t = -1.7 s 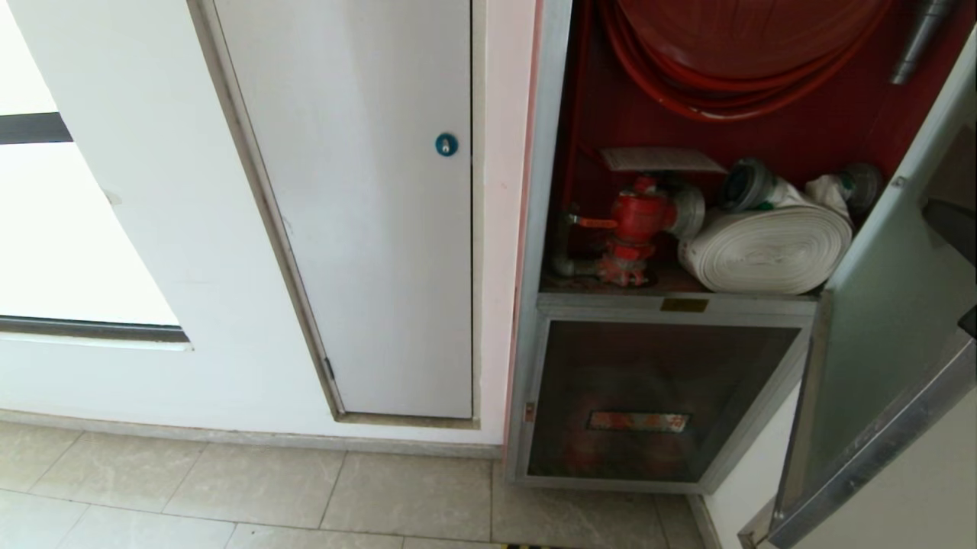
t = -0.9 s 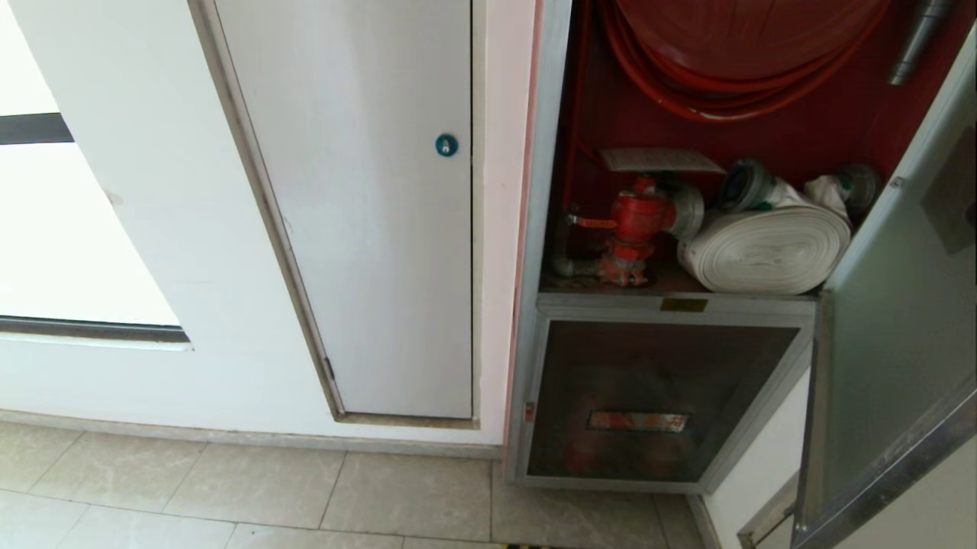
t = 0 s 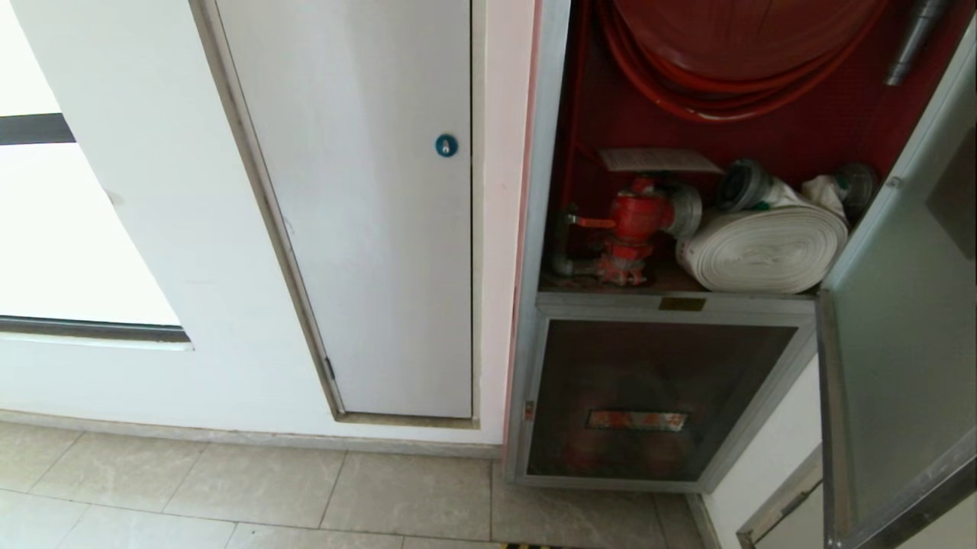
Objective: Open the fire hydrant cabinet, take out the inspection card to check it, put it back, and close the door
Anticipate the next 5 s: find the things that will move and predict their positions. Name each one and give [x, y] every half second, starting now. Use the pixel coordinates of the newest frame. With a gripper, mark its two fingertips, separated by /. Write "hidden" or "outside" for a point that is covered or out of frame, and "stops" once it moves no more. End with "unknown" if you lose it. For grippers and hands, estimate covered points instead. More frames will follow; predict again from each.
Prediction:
glass cabinet door with metal frame: [931, 299] [937, 299] [942, 298] [946, 295] [948, 292] [950, 289] [952, 283] [953, 277] [954, 272] stops

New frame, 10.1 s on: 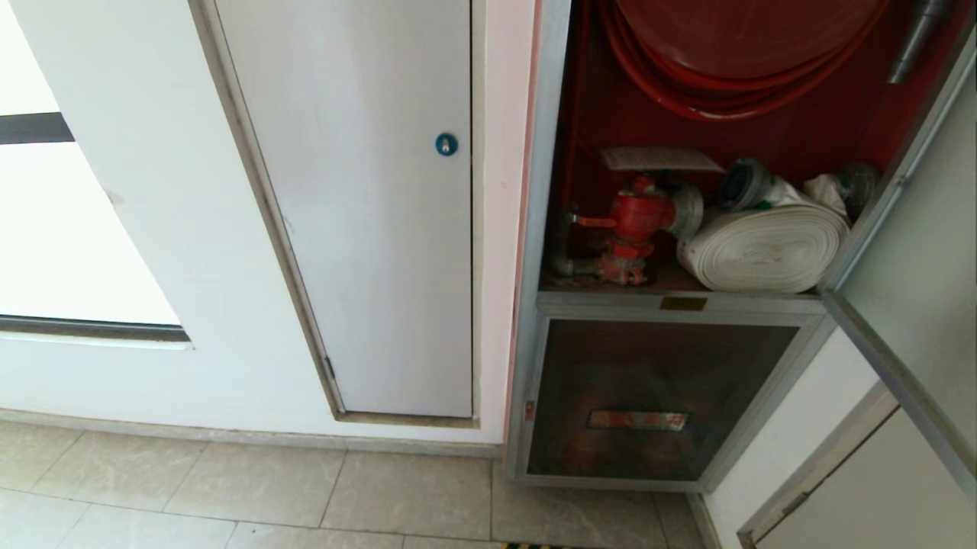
glass cabinet door with metal frame: [956, 267] [956, 267] [956, 267] [956, 267] [956, 267] [956, 267] [957, 282] [960, 319] [964, 356] hidden hidden
laminated inspection card: [661, 159] [661, 159] [661, 159] [661, 159] [661, 159] [661, 159] [670, 165] [693, 183] [716, 200] [756, 227] [768, 238]

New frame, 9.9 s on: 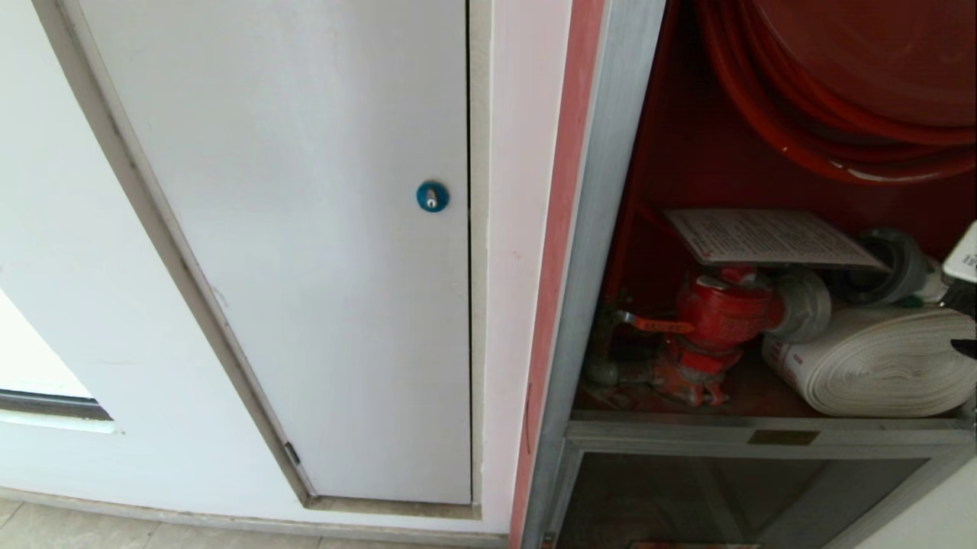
laminated inspection card: [766, 238] [766, 238] [766, 238] [766, 238] [766, 238] [766, 238] [768, 236] [771, 230] [775, 224] [785, 227] [797, 212]
right gripper: [975, 252]/[951, 342] [947, 254]/[915, 349] [913, 245]/[879, 340] [886, 237]/[859, 327] [875, 234]/[851, 315] [864, 232]/[844, 303] [857, 234]/[841, 292] [855, 244]/[844, 281] [852, 254]/[848, 271] [874, 248]/[870, 258] [901, 235]/[898, 245]

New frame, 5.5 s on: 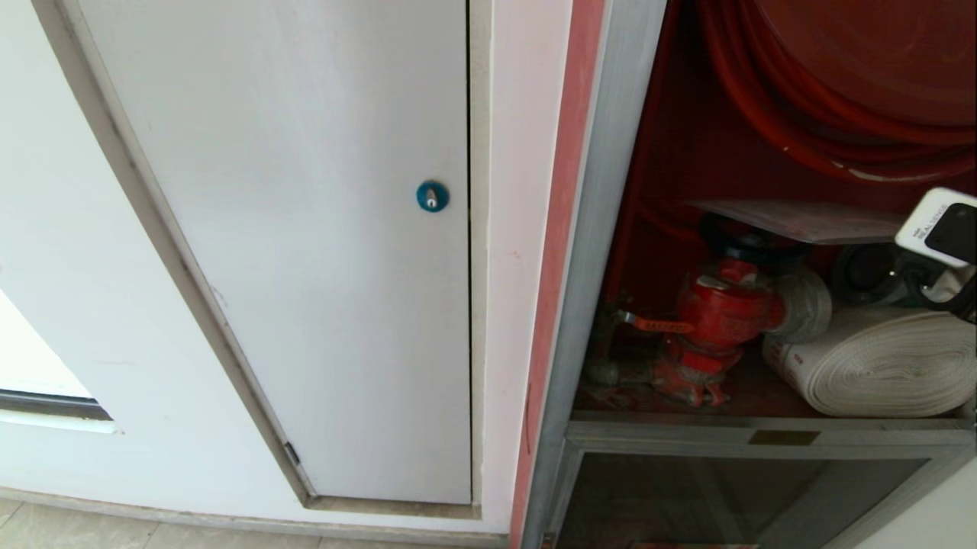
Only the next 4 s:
laminated inspection card: [811, 221] [849, 206] [886, 191] [909, 171] [915, 160] [896, 170] [870, 221] [885, 284] [859, 275]
right gripper: [928, 244]/[925, 255] outside outside outside [940, 305]/[947, 311] [901, 332]/[908, 338] [870, 396]/[878, 402] [892, 481]/[901, 487] [853, 488]/[864, 495]

